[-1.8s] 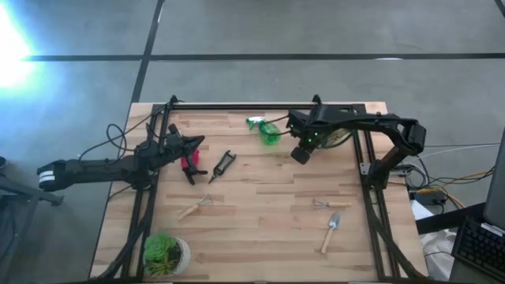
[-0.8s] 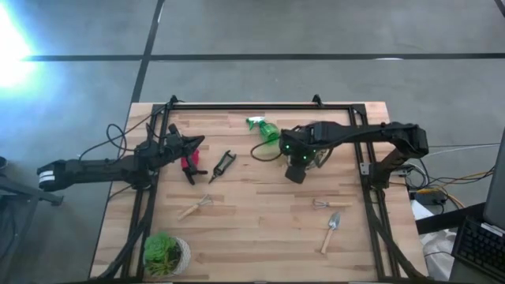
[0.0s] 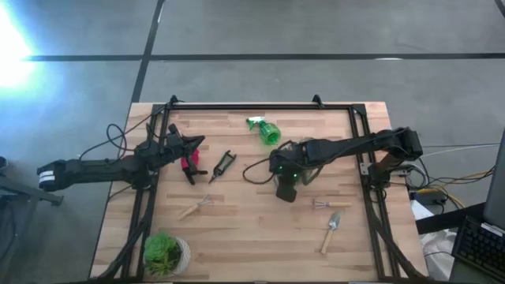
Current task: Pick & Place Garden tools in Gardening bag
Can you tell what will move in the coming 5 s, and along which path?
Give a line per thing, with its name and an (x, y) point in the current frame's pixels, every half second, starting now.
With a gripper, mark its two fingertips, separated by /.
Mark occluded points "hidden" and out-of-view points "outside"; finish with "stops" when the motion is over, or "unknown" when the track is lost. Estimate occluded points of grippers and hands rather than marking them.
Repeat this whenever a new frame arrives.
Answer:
beige gardening bag: (294, 164) (285, 174) (283, 176) stops
robot's right gripper: (279, 184)/(279, 184) (271, 196)/(271, 196) (269, 197)/(269, 197) (268, 198)/(268, 198) (268, 198)/(268, 197) (270, 200)/(270, 194) (278, 196)/(277, 190) (295, 174)/(295, 172) (306, 157)/(306, 157) (306, 152)/(306, 152) (316, 144)/(316, 144)

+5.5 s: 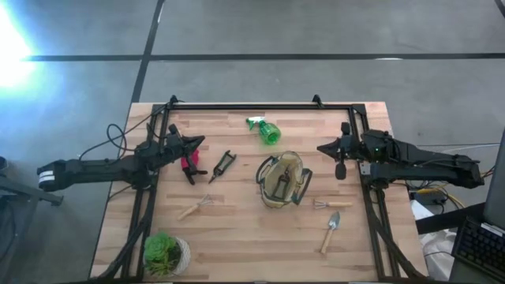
robot's left gripper: (205, 137)/(205, 138) (205, 137)/(205, 138) (204, 135)/(204, 135) (208, 134)/(209, 138) (195, 128)/(199, 133) (189, 143)/(196, 147) (184, 148)/(194, 154) (184, 152)/(195, 158) (184, 153)/(195, 159) (186, 156)/(195, 162) (191, 157)/(192, 158)

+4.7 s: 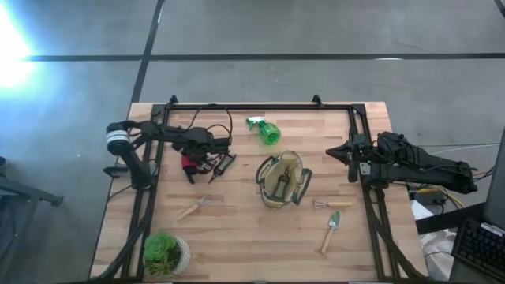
red and black glove: (191, 164) (190, 163) (201, 156) (225, 147) (241, 150) (250, 155) (262, 163) (277, 169) (290, 167) (292, 164) (291, 160)
robot's left gripper: (189, 157)/(194, 160) (191, 157)/(192, 158) (197, 148)/(198, 149) (233, 138)/(234, 139) (245, 142)/(246, 143) (250, 145)/(250, 147) (268, 153)/(269, 155) (282, 163)/(282, 165) (295, 160)/(294, 162) (300, 149)/(300, 151) (297, 148)/(298, 150)

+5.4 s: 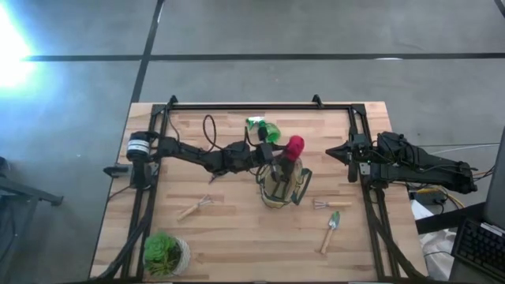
robot's left gripper: (293, 146)/(294, 148) (292, 147)/(293, 148) (292, 147)/(293, 148) (292, 147)/(293, 149) (292, 146)/(292, 148) (292, 147)/(292, 149) (291, 146)/(293, 151) (288, 140)/(292, 153) (282, 142)/(286, 155) (261, 130)/(266, 141) (249, 128)/(254, 138)
robot's right gripper: (325, 152)/(325, 152) (323, 150)/(323, 150) (311, 149)/(311, 145) (301, 160)/(300, 146) (295, 154)/(295, 140) (293, 146)/(293, 144) (293, 147)/(293, 147) (294, 147)/(294, 147) (294, 150)/(294, 150) (294, 152)/(294, 152) (293, 158)/(293, 158)

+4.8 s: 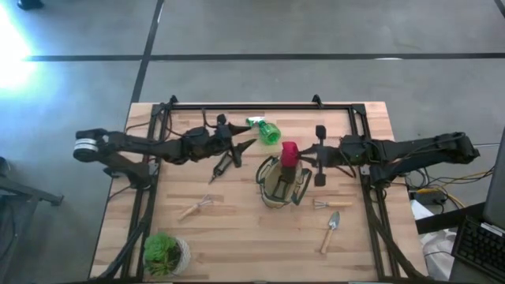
robot's right gripper: (293, 155)/(293, 155) (297, 157)/(297, 157) (293, 162)/(293, 162) (291, 163)/(291, 163) (288, 165)/(288, 165) (288, 165)/(288, 165) (287, 165)/(287, 165) (287, 162)/(287, 162) (286, 164)/(288, 158) (287, 164)/(291, 156) (286, 160)/(290, 152)

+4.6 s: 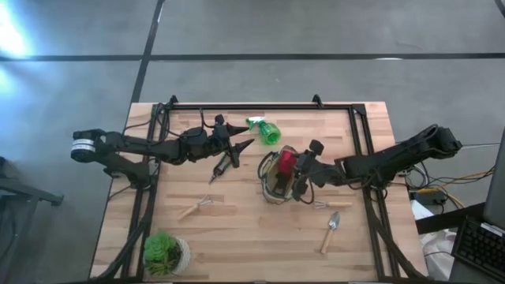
robot's left gripper: (249, 129)/(254, 139) (249, 129)/(254, 140) (249, 130)/(254, 141) (239, 118)/(247, 125) (235, 101)/(241, 108) (241, 110)/(246, 118) (240, 110)/(243, 118) (244, 112)/(246, 121) (245, 117)/(247, 125) (247, 117)/(249, 124) (249, 121)/(249, 123)
robot's right gripper: (286, 164)/(290, 156) (286, 158)/(290, 150) (311, 141)/(316, 135) (323, 135)/(326, 132) stops

